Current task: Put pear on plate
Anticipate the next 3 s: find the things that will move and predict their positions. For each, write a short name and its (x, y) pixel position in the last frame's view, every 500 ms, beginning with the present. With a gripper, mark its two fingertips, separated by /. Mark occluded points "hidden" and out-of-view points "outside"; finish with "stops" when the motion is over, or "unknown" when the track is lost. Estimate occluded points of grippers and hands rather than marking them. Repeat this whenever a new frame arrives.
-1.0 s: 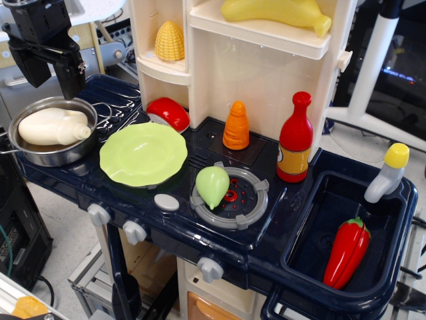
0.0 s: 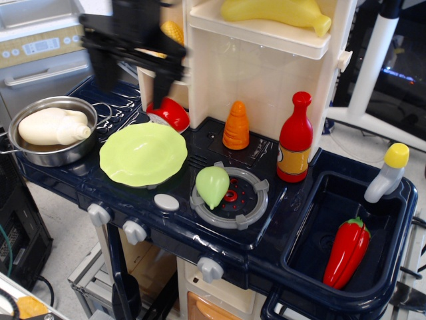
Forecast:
green toy pear: (212, 185) (212, 185) (212, 185) (211, 182) (207, 183) (141, 129) (131, 139)
black robot gripper: (108, 92)/(156, 109) (148, 133)/(200, 150) (181, 169)/(232, 187) (187, 187)/(230, 194) (184, 189)/(228, 196) (119, 130)/(158, 145) (110, 141)/(146, 154)

